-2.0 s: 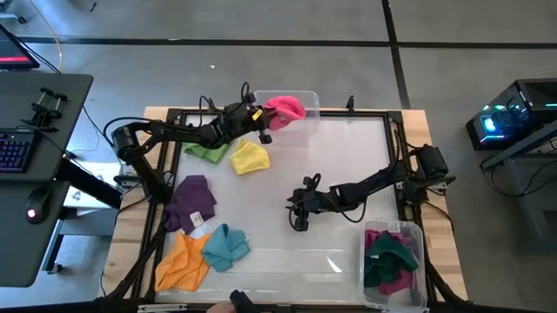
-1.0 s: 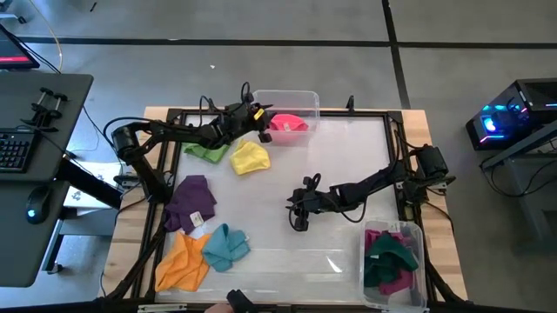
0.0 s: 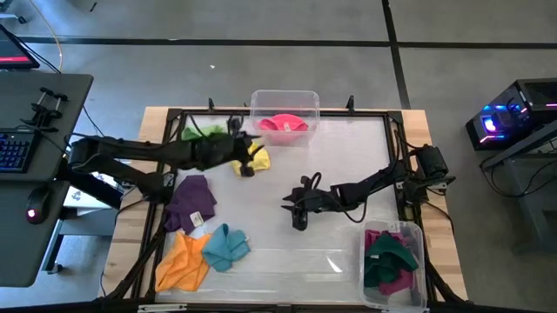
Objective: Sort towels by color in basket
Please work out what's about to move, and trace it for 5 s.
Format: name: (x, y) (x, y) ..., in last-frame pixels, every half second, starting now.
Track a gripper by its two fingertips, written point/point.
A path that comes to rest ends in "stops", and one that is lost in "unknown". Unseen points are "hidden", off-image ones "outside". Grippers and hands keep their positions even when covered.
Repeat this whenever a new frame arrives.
light green towel: (208, 143) (208, 143) (208, 143) (208, 143) (208, 143) (209, 142) (216, 138) (233, 128) (235, 127) (241, 125) (263, 115)
robot's left gripper: (261, 137)/(263, 145) (229, 155)/(232, 161) (204, 157)/(210, 160) (204, 145)/(215, 151) (204, 143)/(214, 147) (211, 149)/(217, 152) (215, 152)/(215, 152) (226, 133)/(226, 133) (225, 134)/(225, 134) (225, 131)/(225, 131) (262, 110)/(262, 110)

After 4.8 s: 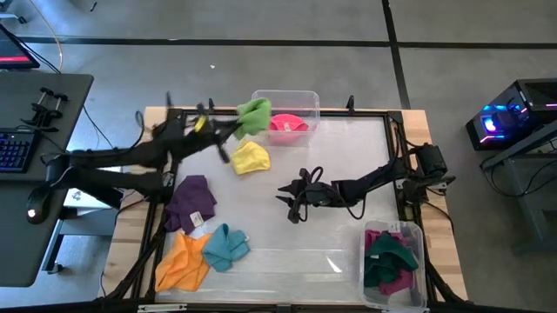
light green towel: (253, 117) (278, 111) (287, 116) (286, 121) stops
yellow towel: (250, 157) (250, 157) (250, 157) (250, 157) (250, 157) (250, 157) (250, 157) (250, 157) (251, 157) (256, 157) (267, 162)
robot's left gripper: (242, 119)/(242, 119) (277, 104)/(277, 104) (279, 101)/(280, 105) (275, 92)/(278, 100) (256, 99)/(259, 107) (238, 137)/(241, 143) (236, 158)/(238, 164) (233, 152)/(240, 162) (236, 156)/(243, 167) (244, 162)/(247, 169) (250, 178)/(250, 179)
robot's right gripper: (276, 196)/(278, 190) (295, 199)/(297, 193) (294, 200)/(296, 194) (294, 198)/(296, 192) (291, 197)/(293, 191) (286, 205)/(288, 199) (284, 205)/(286, 198) (280, 200)/(282, 194) stops

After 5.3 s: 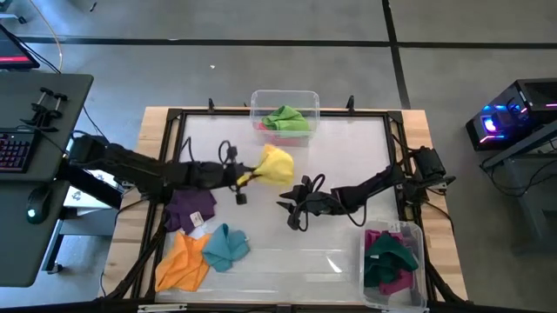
yellow towel: (274, 165) (293, 116) (292, 105) (284, 111) (279, 115) (277, 118) stops
robot's left gripper: (262, 170)/(262, 171) (284, 109)/(284, 110) (282, 104)/(283, 109) (273, 96)/(277, 105) (276, 102)/(279, 111) (291, 118)/(292, 126) (275, 163)/(276, 169) (233, 185)/(234, 191) (226, 201)/(228, 207) (216, 229)/(216, 235) (199, 211)/(203, 216)

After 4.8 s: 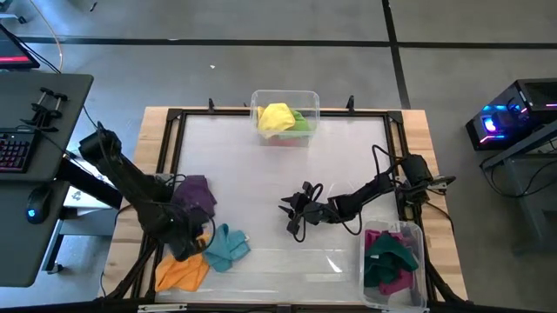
purple towel: (190, 205) (192, 203) (197, 200) (239, 206) (276, 225) (272, 219) (268, 213) (266, 208) (266, 201) (266, 195) (266, 190)
robot's left gripper: (203, 220)/(205, 226) (192, 197)/(201, 204) (198, 195)/(206, 203) (241, 207)/(241, 207) (269, 229)/(269, 229) (263, 223)/(263, 224) (268, 212)/(268, 213) (270, 195)/(270, 195) (269, 190)/(269, 191) stops
robot's right gripper: (279, 206)/(281, 200) (279, 206)/(281, 200) (279, 206)/(281, 200) (283, 211)/(286, 205) (302, 213)/(305, 207) (296, 217)/(298, 210) (277, 218)/(277, 210) (271, 216)/(272, 203) (274, 215)/(277, 202) (272, 213)/(274, 198) (271, 206)/(275, 191)

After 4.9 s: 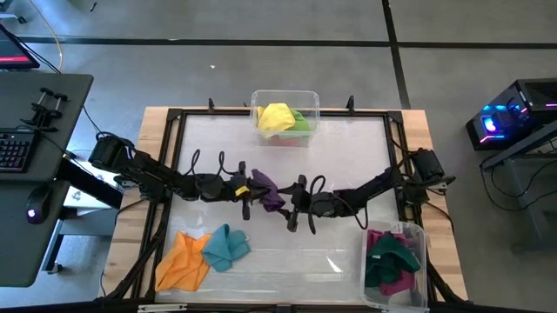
purple towel: (266, 190) (265, 190) (267, 187) (290, 192) (338, 215) (369, 234) (381, 247) (389, 255) (389, 257) stops
robot's left gripper: (272, 189)/(272, 189) (272, 190)/(272, 192) (271, 187)/(272, 198) (254, 180)/(256, 191) (253, 183)/(255, 195) (255, 187)/(256, 198) stops
robot's right gripper: (271, 206)/(275, 191) (267, 205)/(270, 192) (270, 196)/(272, 192) (292, 201)/(293, 200) (348, 220)/(348, 219) (392, 266)/(392, 265) (410, 277)/(411, 276) (396, 277)/(397, 276) (401, 273)/(404, 270) (396, 263)/(404, 257) (356, 214)/(364, 208)

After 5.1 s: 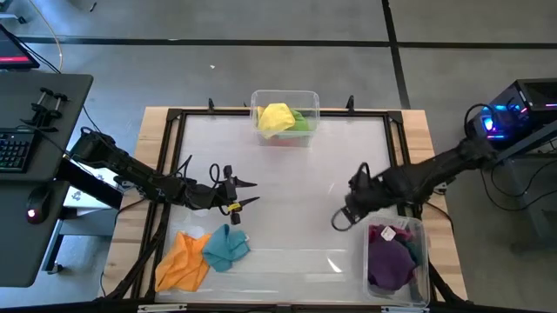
purple towel: (390, 261) (389, 269) (388, 268) (387, 268) (385, 270) stops
robot's left gripper: (257, 186)/(259, 197) (257, 186)/(259, 198) (257, 186)/(259, 197) (258, 186)/(260, 197) (258, 186)/(260, 197) (258, 186)/(260, 197) (257, 192)/(258, 203) (257, 178)/(259, 189) (257, 177)/(259, 188) (223, 209)/(224, 221) (217, 246)/(216, 258)
robot's right gripper: (356, 210)/(364, 204) (364, 227)/(372, 221) (355, 222)/(360, 214) (340, 262)/(343, 253) (344, 277)/(347, 269) (334, 277)/(334, 268) (297, 237)/(294, 227) (288, 200)/(288, 190) (282, 208)/(281, 196) (267, 217)/(266, 205) (264, 217)/(263, 205)

